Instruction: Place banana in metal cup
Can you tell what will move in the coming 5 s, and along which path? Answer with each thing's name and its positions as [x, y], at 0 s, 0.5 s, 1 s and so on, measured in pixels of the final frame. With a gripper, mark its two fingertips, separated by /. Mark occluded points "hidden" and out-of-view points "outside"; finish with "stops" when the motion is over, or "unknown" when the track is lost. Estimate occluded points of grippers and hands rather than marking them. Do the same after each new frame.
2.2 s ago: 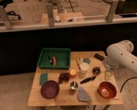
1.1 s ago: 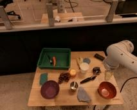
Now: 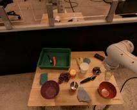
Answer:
robot's right gripper: [106, 80]/[102, 64] [102, 74]/[97, 59] [94, 64]/[89, 51] [94, 64]/[89, 51] [91, 63]/[86, 50] [84, 61]/[78, 49] [82, 61]/[75, 50] [80, 61]/[73, 51] [79, 62]/[71, 52] [79, 64]/[72, 55] [83, 65]/[75, 56]

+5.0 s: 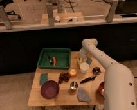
small blue cloth: [88, 61] [90, 61] [90, 61] [90, 61] [90, 61] [90, 61] [90, 61] [90, 61] [91, 61] stops

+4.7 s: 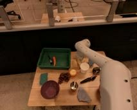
yellow banana: [80, 62] [79, 62] [79, 61] [79, 60] [78, 57] [78, 56] [77, 58] [76, 67] [76, 72] [76, 77] [76, 82]
robot's right gripper: [82, 65]/[73, 57] [81, 64]/[75, 60] [78, 63]/[77, 62] [78, 61]/[77, 60] [78, 59]/[78, 58] [78, 58]/[77, 58] [77, 59]/[76, 59] [76, 68]/[76, 67] [75, 76]/[74, 76] [75, 78]/[74, 77] [76, 85]/[75, 84]

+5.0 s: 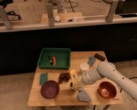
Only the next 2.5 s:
robot's right gripper: [76, 85]/[75, 84] [75, 87]/[75, 87] [74, 87]/[74, 87] [75, 86]/[74, 86] [79, 87]/[71, 84] [82, 87]/[70, 83]

